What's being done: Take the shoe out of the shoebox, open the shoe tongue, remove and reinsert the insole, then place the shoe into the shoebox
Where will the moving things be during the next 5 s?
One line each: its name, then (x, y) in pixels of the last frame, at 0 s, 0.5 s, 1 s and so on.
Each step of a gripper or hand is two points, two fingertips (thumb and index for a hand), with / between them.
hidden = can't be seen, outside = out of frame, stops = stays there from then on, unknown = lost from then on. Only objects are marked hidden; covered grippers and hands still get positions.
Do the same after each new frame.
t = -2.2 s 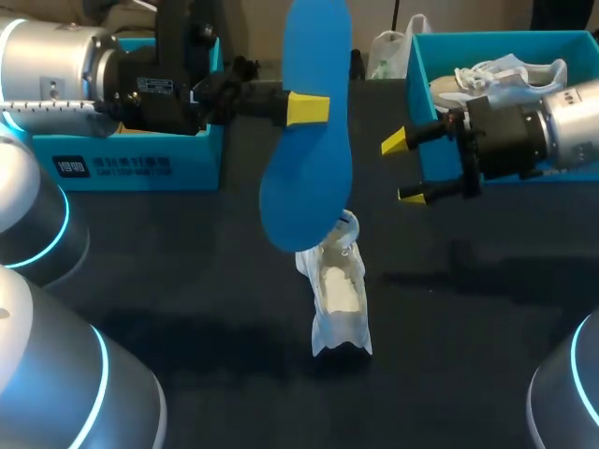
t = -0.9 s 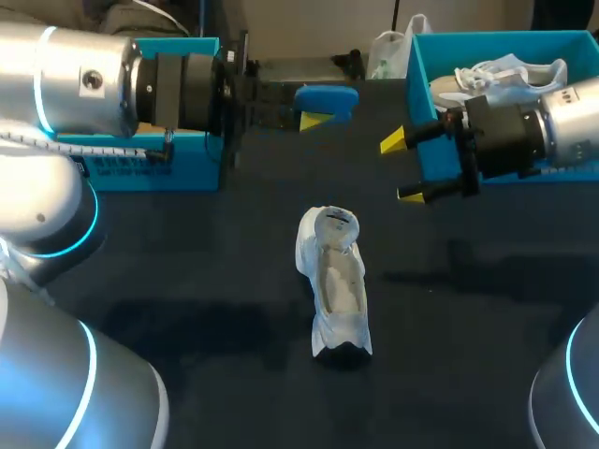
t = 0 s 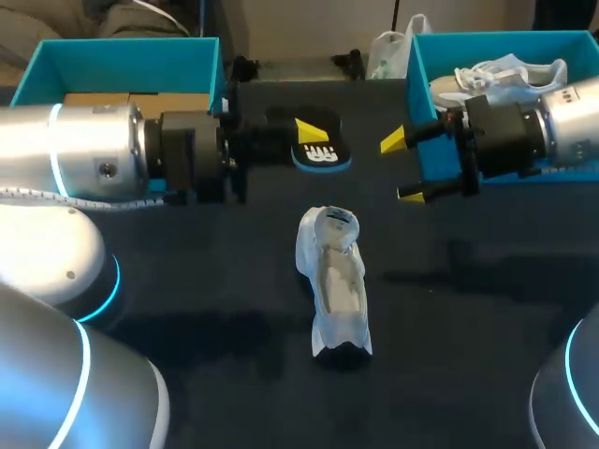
black and blue insole: (314, 138) (314, 150) (319, 145) (322, 161) (329, 170) (335, 171) (337, 170) (339, 170) stops
robot's left gripper: (327, 140)/(327, 143) (328, 154)/(328, 156) (334, 149)/(334, 151) (338, 170)/(338, 172) (345, 179)/(345, 181) (352, 178)/(352, 180) (356, 178)/(355, 179) stops
robot's right gripper: (382, 153)/(397, 193) (382, 153)/(397, 193) (382, 153)/(397, 193) (382, 153)/(397, 193) (370, 141)/(384, 179) (355, 137)/(364, 172) (350, 140)/(356, 167) (339, 143)/(343, 163) (337, 148)/(339, 162) (338, 153)/(340, 161) (338, 155)/(338, 157)

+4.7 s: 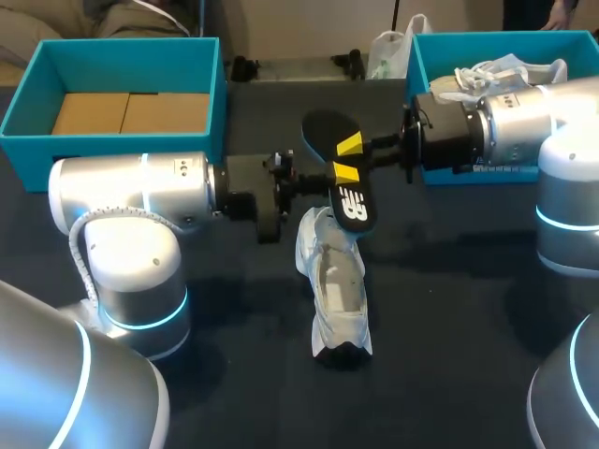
black and blue insole: (340, 169) (340, 166) (344, 173) (343, 186) (338, 196) stops
human hand: (541, 29)/(554, 37) (537, 29)/(549, 37) (537, 29)/(549, 37) (540, 29)/(552, 37) (542, 29)/(554, 37) (541, 29)/(553, 37) (532, 27)/(544, 34) stops
robot's left gripper: (357, 177)/(357, 179) (358, 176)/(357, 181) (326, 150)/(316, 187) (289, 126)/(271, 166) (308, 94)/(276, 132) (323, 76)/(278, 111) (341, 79)/(288, 102) (357, 94)/(300, 102) (372, 103)/(316, 103) (352, 109)/(295, 117) (332, 111)/(281, 137)
robot's right gripper: (338, 154)/(339, 160) (338, 156)/(338, 158) (343, 164)/(343, 166) (341, 178)/(342, 179) (336, 188)/(336, 189) stops

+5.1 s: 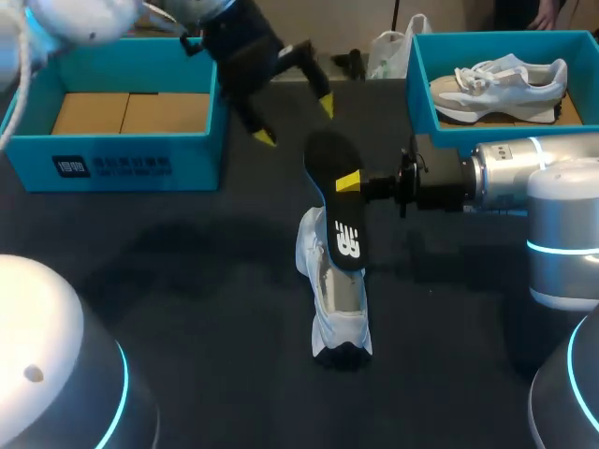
human hand: (529, 27)/(541, 34) (546, 30)/(557, 37) (553, 29)/(563, 36) (540, 28)/(552, 34) outside outside outside outside outside outside outside
robot's left gripper: (327, 116)/(277, 142) (305, 126)/(266, 160) (298, 136)/(274, 177) (303, 141)/(291, 184) (306, 147)/(303, 191) (322, 156)/(322, 187) (332, 165)/(333, 182) (338, 167)/(338, 178) stops

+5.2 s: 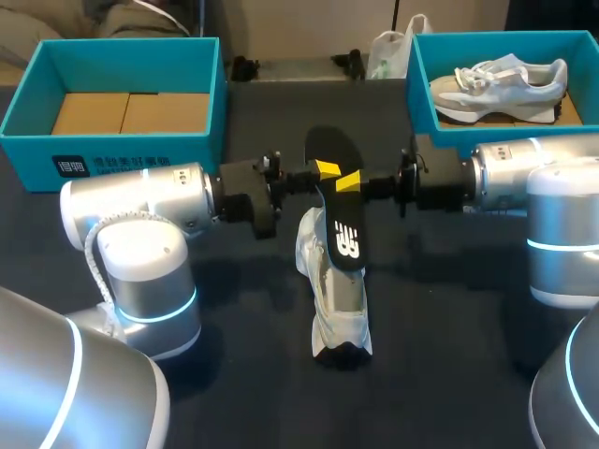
black and blue insole: (338, 196) (334, 201) (312, 219) (298, 235) (295, 251) (287, 268) (285, 293) (294, 327) (302, 341) (305, 338) (308, 340)
robot's left gripper: (339, 173)/(338, 175) (334, 174)/(334, 176) (315, 186)/(315, 188) (298, 211)/(297, 214) (300, 219)/(299, 222) (292, 242)/(292, 246) (298, 273)/(298, 276) (308, 311)/(307, 314) (311, 314)/(310, 317) (314, 309)/(314, 313) (317, 313)/(317, 316)
robot's right gripper: (336, 189)/(336, 191) (343, 178)/(346, 193) (362, 165)/(372, 189) (371, 175)/(386, 183) (382, 192)/(392, 178) (400, 232)/(399, 198) (406, 253)/(398, 212) (404, 292)/(392, 246) (404, 307)/(394, 262) (393, 313)/(385, 269) (380, 322)/(374, 277)

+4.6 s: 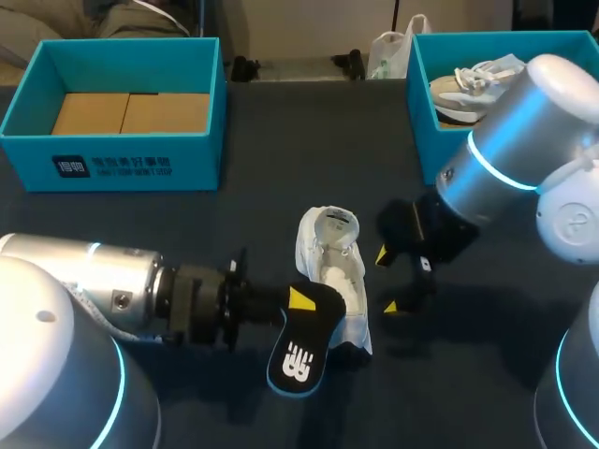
black and blue insole: (306, 337) (309, 341) (313, 345) (324, 320) (343, 310) (349, 309) (344, 308) (342, 302) (344, 296) (349, 298) (347, 302)
robot's left gripper: (314, 310)/(314, 313) (319, 313)/(318, 317) (322, 317)/(322, 320) (333, 302)/(332, 305) (352, 298)/(351, 301) (356, 301)/(356, 304) (348, 299)/(348, 302) (345, 298)/(345, 301) (346, 292)/(346, 295) (348, 289)/(348, 294) (354, 283)/(353, 302)
robot's right gripper: (391, 313)/(383, 269) (378, 324)/(373, 279) stops

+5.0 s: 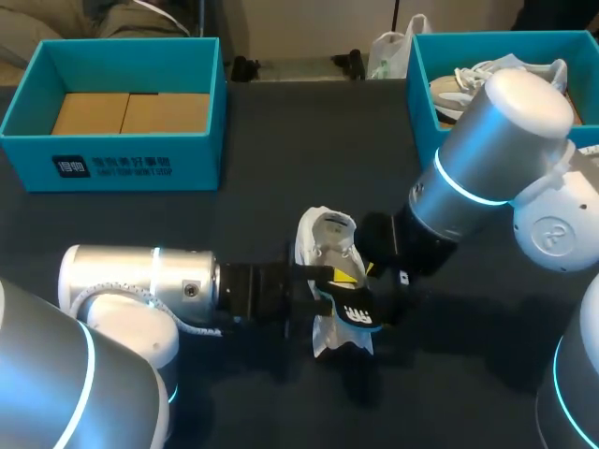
black and blue insole: (347, 302) (352, 300) (351, 297) (350, 294) (349, 290) (346, 287) (344, 283) stops
robot's left gripper: (354, 283)/(353, 302) (356, 291)/(355, 295) (351, 290)/(351, 293) (356, 282)/(356, 295) (356, 293)/(356, 297) (349, 292)/(349, 295) (356, 281)/(355, 296) (354, 290)/(353, 297) (348, 293)/(347, 296) (350, 287)/(349, 297) (353, 295)/(353, 299)

